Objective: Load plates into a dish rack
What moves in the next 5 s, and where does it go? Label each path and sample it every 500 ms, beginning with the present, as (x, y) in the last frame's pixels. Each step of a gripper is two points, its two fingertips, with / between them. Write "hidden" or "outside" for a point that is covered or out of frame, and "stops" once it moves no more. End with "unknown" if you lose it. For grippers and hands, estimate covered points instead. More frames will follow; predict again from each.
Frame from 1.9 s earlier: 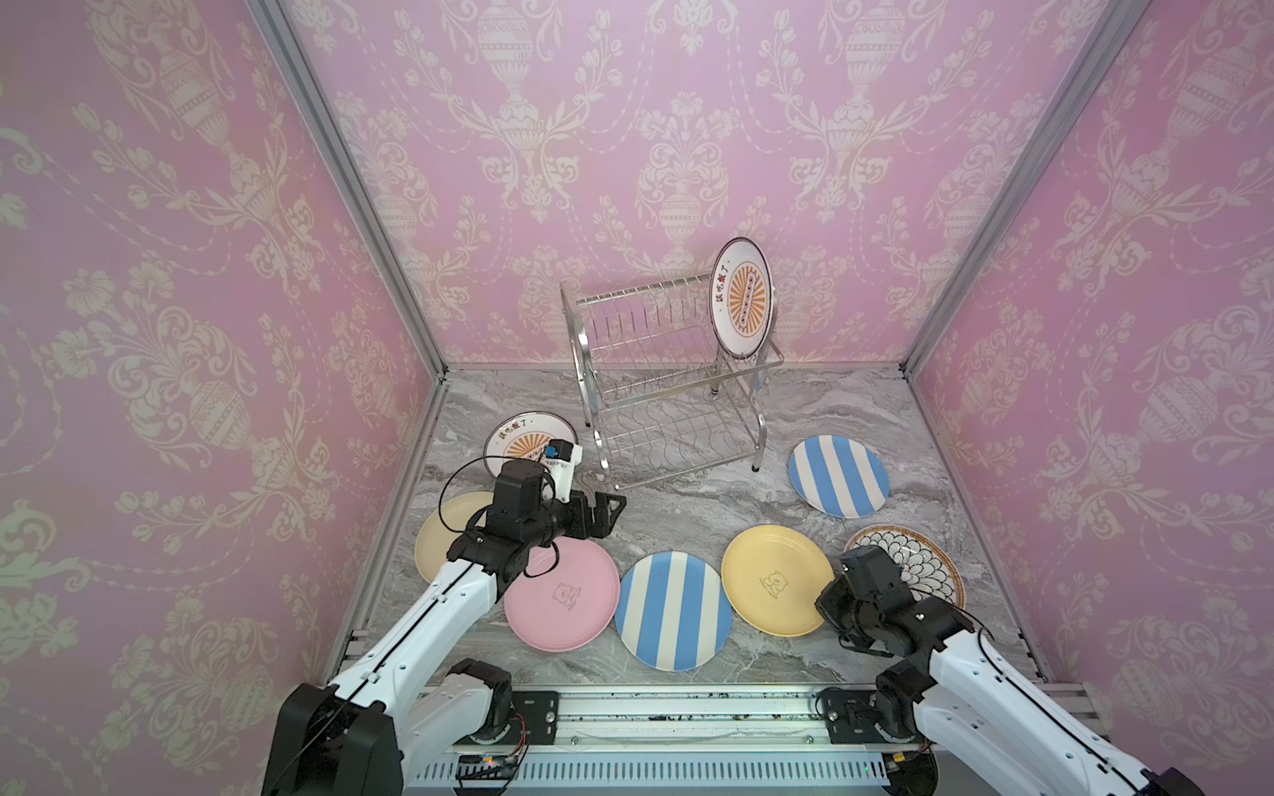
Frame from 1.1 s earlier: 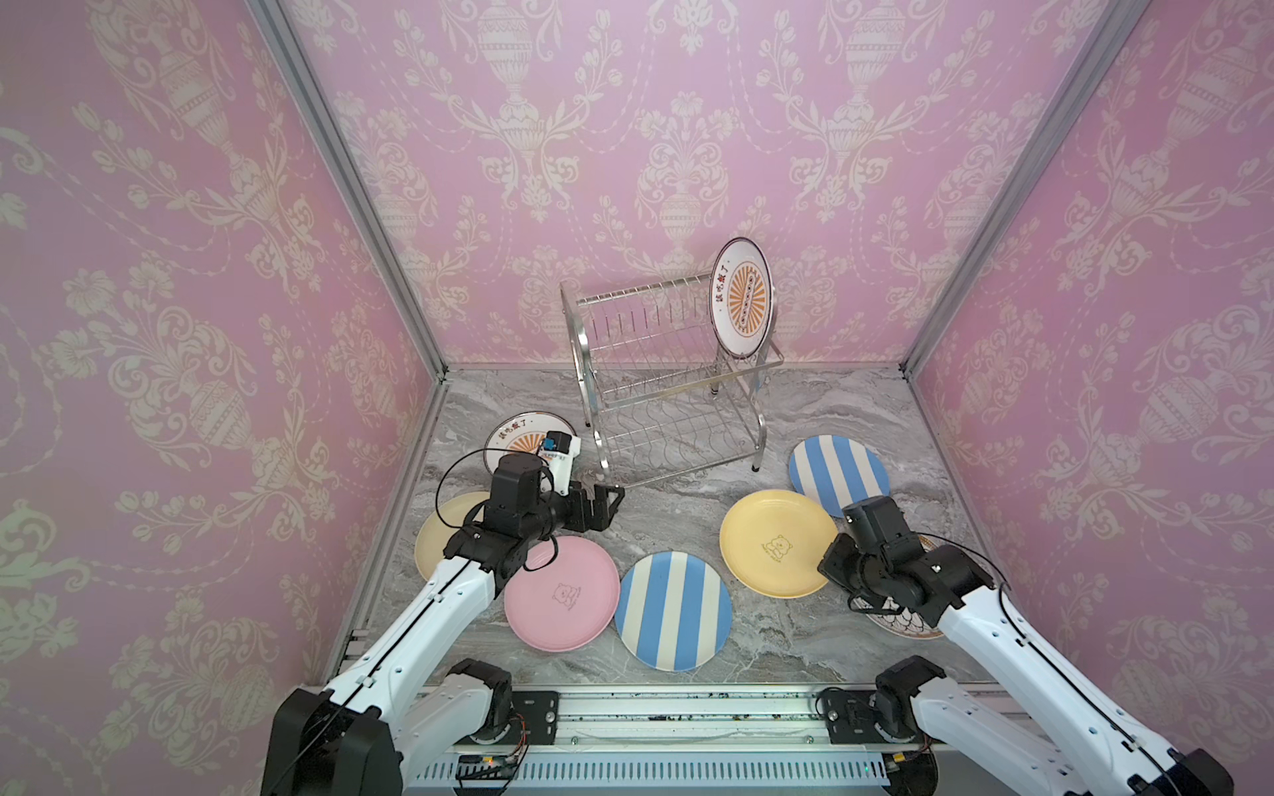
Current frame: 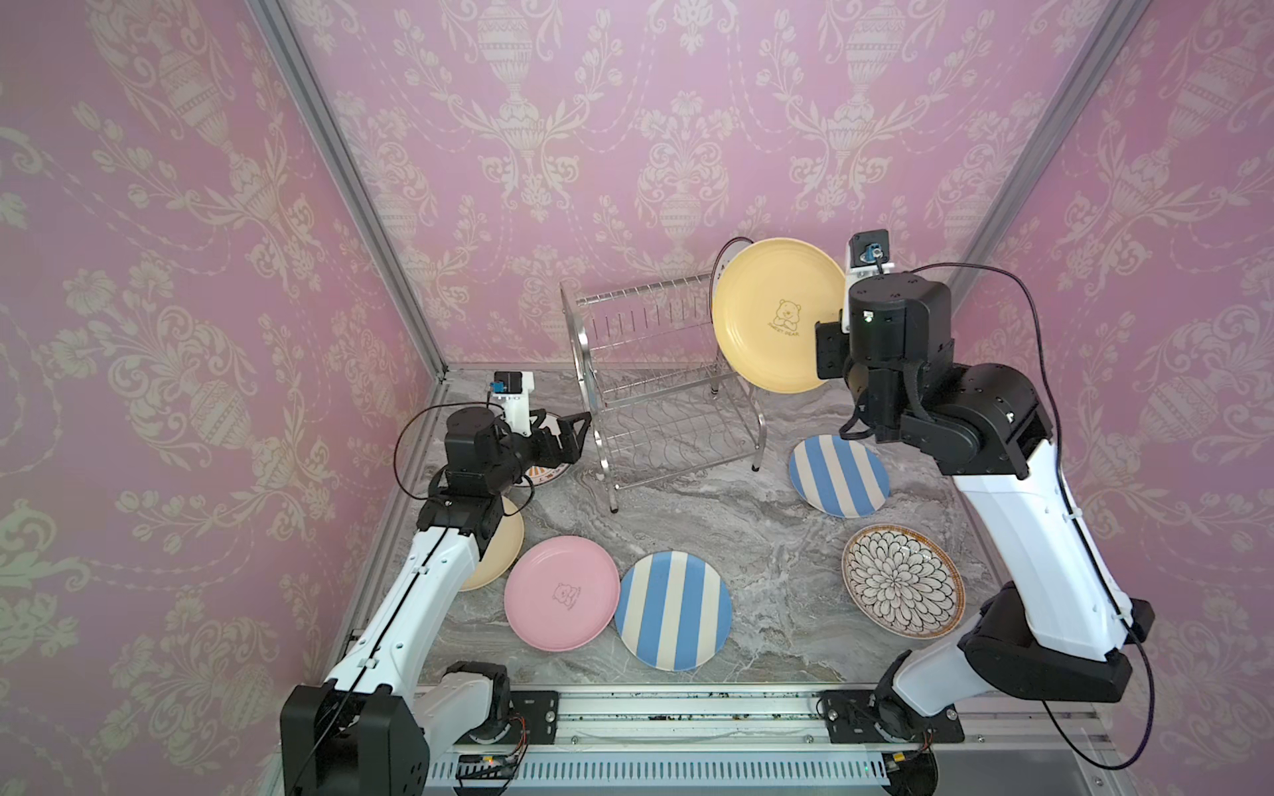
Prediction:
yellow plate: (786, 314) (709, 269) (729, 277) (737, 285) (737, 295) (733, 298) (729, 298) stops
robot's right gripper: (852, 309)/(856, 308) (764, 257)/(767, 257) (752, 257)/(754, 256) (762, 265)/(765, 264) (763, 279)/(765, 278) (761, 286)/(763, 285) (754, 280)/(755, 279) (749, 294)/(760, 292) (737, 295)/(762, 286) (751, 279)/(800, 266) (772, 294)/(836, 285)

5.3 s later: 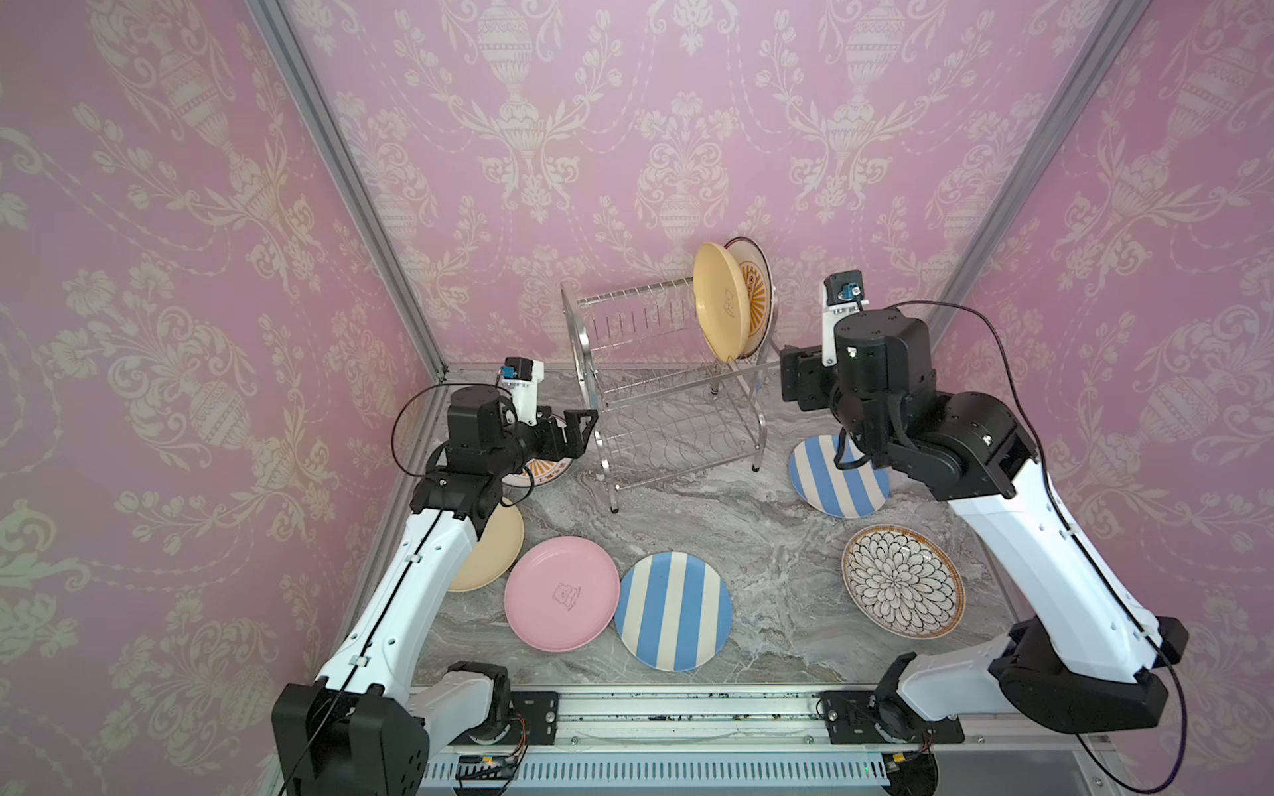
robot's left gripper: (550, 411)/(596, 415) (548, 437)/(594, 437) (568, 495)/(613, 497) (579, 552)/(624, 553) (584, 565)/(628, 564) (589, 572)/(633, 572) (586, 578)/(631, 578) (596, 582)/(639, 582) (602, 581)/(644, 582) stops
robot's right gripper: (788, 347)/(853, 336) (781, 477)/(830, 469) (754, 580)/(788, 580) (723, 612)/(751, 614) (711, 607)/(734, 609) (703, 606)/(720, 608) (696, 601)/(711, 604) (701, 601)/(717, 605) (696, 599)/(707, 602) (706, 604)/(710, 606) (717, 597)/(718, 598)

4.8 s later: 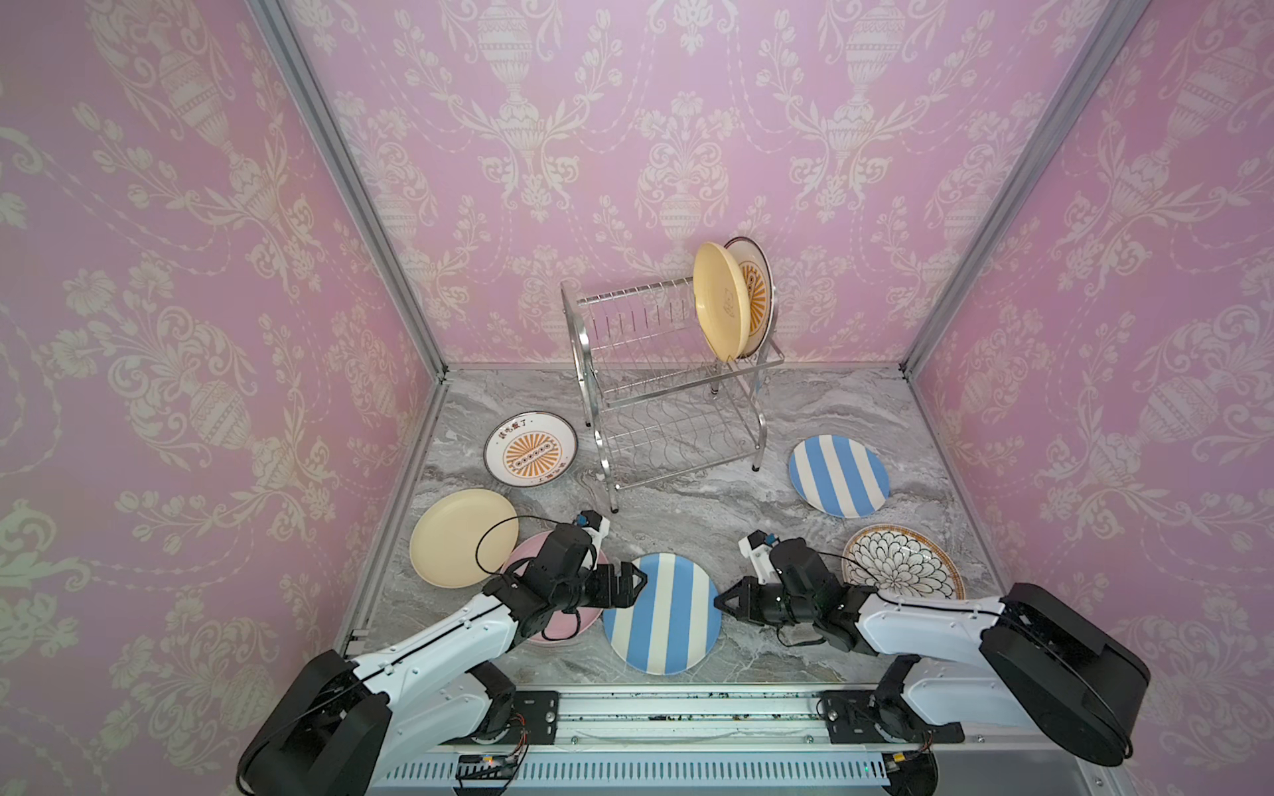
blue striped plate: (663, 613) (664, 611) (663, 611) (675, 605) (703, 565) (734, 505) (728, 385) (711, 297) (702, 283) (703, 290) (704, 297)
robot's left gripper: (604, 579)/(646, 580) (609, 571)/(651, 572) (610, 572)/(651, 574) (610, 572)/(651, 573) (603, 551)/(647, 553) (599, 512)/(646, 519) (554, 440)/(603, 440) (556, 432)/(601, 431) stops
robot's right gripper: (715, 603)/(717, 603) (713, 601)/(721, 604) (708, 601)/(712, 602) (714, 594)/(715, 595) (771, 571)/(773, 571) (787, 498)/(788, 497) (776, 372)/(778, 371) (748, 281)/(750, 281) (726, 281)/(728, 281) stops

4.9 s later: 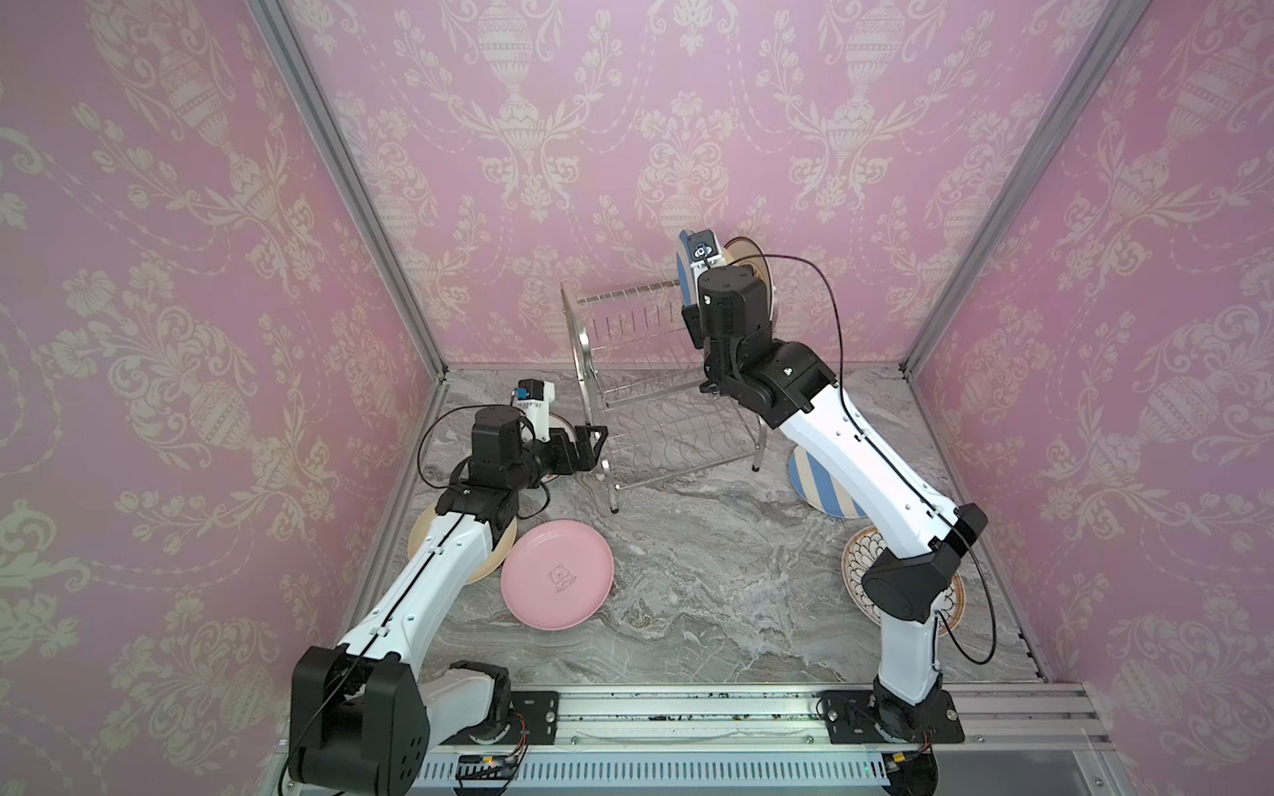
robot's left gripper: (563, 432)/(605, 431) (562, 432)/(603, 430) (562, 432)/(603, 430) (561, 430)/(602, 428) (562, 430)/(603, 429) (563, 430)/(603, 428) (563, 430)/(603, 428) (550, 421)/(594, 418) (528, 415)/(577, 410) (521, 423)/(570, 416) (515, 494)/(562, 480)
robot's right gripper: (724, 283)/(726, 282) (729, 286)/(731, 285) (726, 289)/(728, 289) (726, 290)/(728, 290) (715, 296)/(727, 293) (705, 297)/(737, 288) (693, 292)/(738, 278) (712, 290)/(763, 274) (742, 377)/(788, 362) (707, 526)/(740, 509) (673, 598)/(702, 585)

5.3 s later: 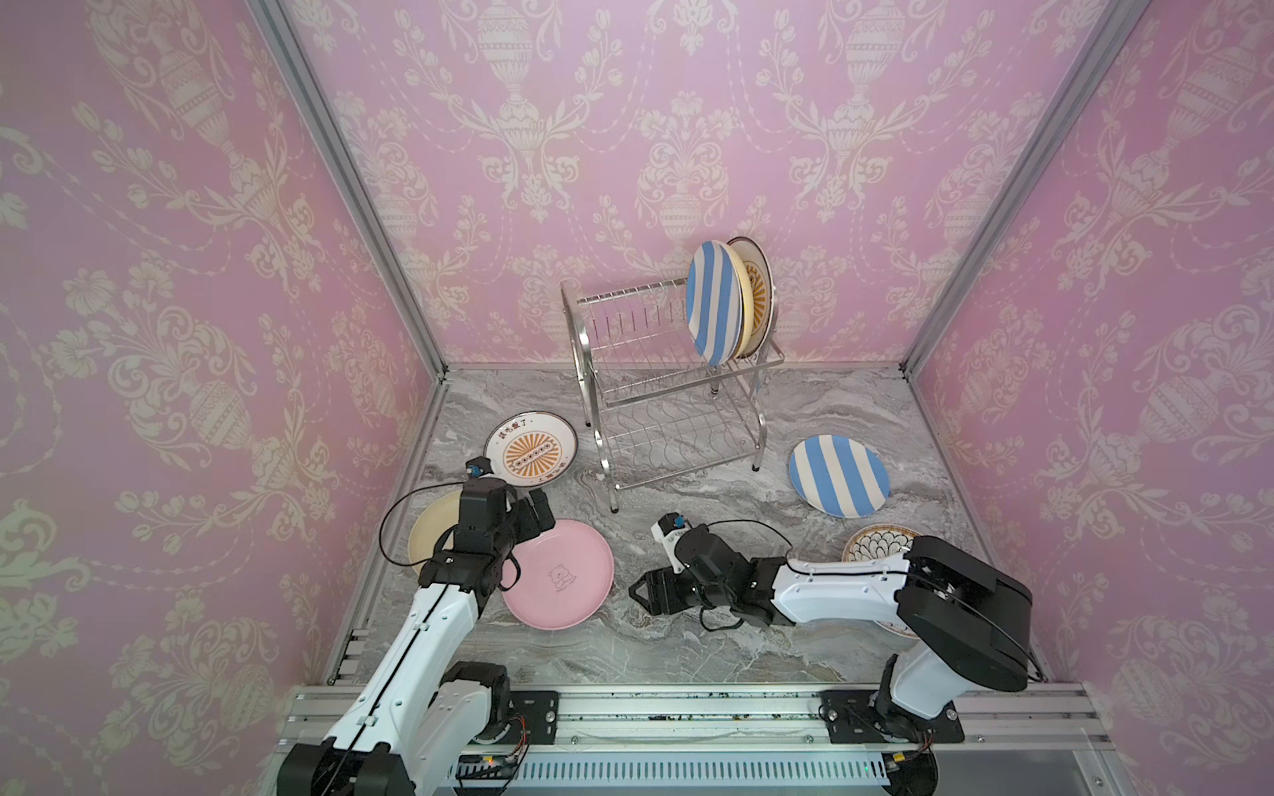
pink plate: (557, 573) (557, 573) (557, 573) (557, 575) (561, 578) (571, 584) (599, 570) (649, 497) (681, 393) (672, 307) (673, 277)
robot's left gripper: (496, 516)/(545, 498) (490, 529)/(535, 507) (498, 536)/(540, 513) (511, 540)/(549, 515) (514, 542)/(552, 517) (516, 547)/(552, 520) (525, 521)/(565, 501) (534, 478)/(579, 469) (556, 442)/(598, 441) stops
robot's right gripper: (630, 592)/(657, 584) (604, 582)/(631, 577) (595, 573)/(619, 569) (599, 575)/(620, 572) (605, 573)/(615, 571) (615, 570)/(617, 569) (643, 547)/(646, 546) (707, 486)/(709, 485) (749, 369)/(752, 368) (719, 284)/(722, 283) (715, 254)/(718, 253)

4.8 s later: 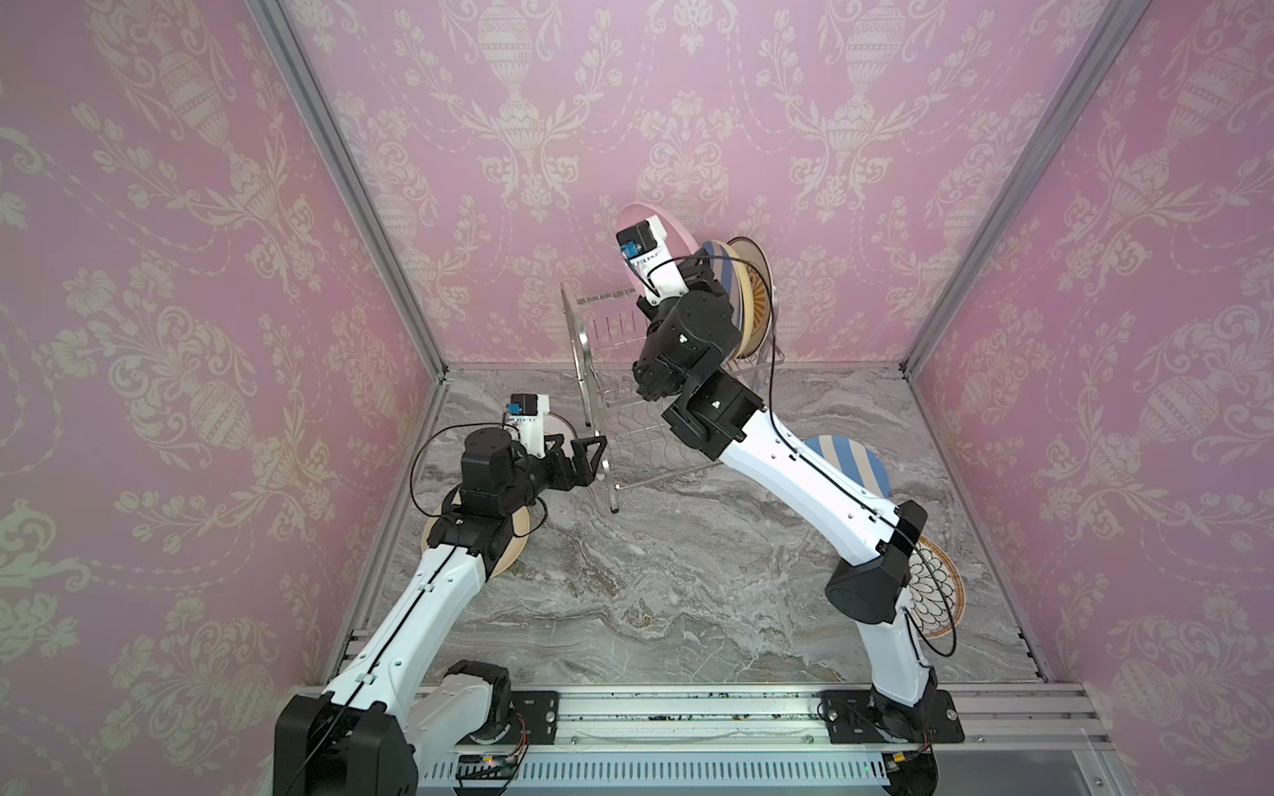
pink plate: (663, 275) (689, 281) (687, 295) (679, 302) (678, 301) (677, 302) stops
robot's right gripper: (703, 253)/(706, 252) (726, 258)/(729, 257) (719, 268)/(721, 266) (716, 273)/(718, 272) (711, 272)/(713, 271) (707, 277)/(709, 276) (706, 286)/(708, 285) (694, 290)/(700, 287) (692, 291)/(709, 282) (688, 285)/(721, 270) (686, 288)/(729, 270)

